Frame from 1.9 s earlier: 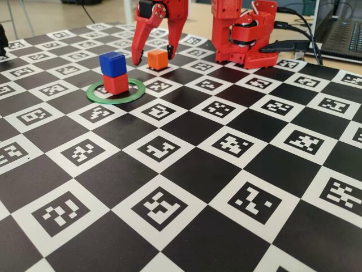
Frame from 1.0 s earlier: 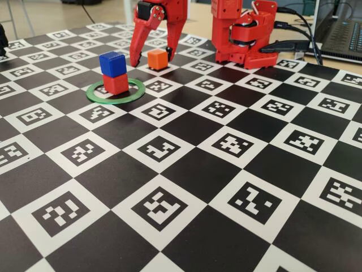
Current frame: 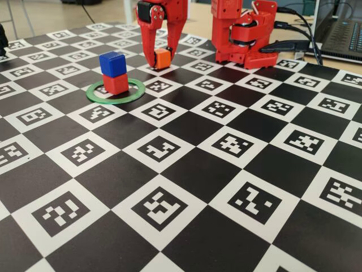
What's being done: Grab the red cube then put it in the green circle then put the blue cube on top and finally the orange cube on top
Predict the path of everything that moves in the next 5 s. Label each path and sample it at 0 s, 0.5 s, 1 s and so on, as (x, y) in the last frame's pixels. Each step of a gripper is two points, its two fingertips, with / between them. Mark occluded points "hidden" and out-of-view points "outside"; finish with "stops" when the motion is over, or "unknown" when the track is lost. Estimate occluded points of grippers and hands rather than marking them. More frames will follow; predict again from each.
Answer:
orange cube: (161, 58) (160, 42) (147, 14) (128, 3) (113, 2) (106, 9) (107, 22) (110, 29) (110, 33) (110, 36) (112, 37)
red robot gripper: (153, 66)/(170, 61) (150, 49)/(168, 44) (136, 21)/(155, 16) outside outside (92, 17)/(116, 11) (94, 31)/(118, 25) (96, 38)/(120, 31) (97, 43)/(120, 36) (97, 46)/(120, 39) (99, 48)/(122, 41)

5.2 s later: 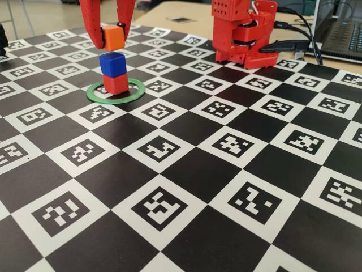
red robot gripper: (100, 48)/(123, 41) (100, 50)/(123, 44) (102, 54)/(124, 47) (97, 57)/(126, 48) (87, 47)/(131, 39) (119, 20)/(143, 17) (162, 14)/(165, 14) (175, 38)/(177, 38) (179, 60)/(181, 60) (185, 75)/(188, 75) (193, 76)/(198, 76)

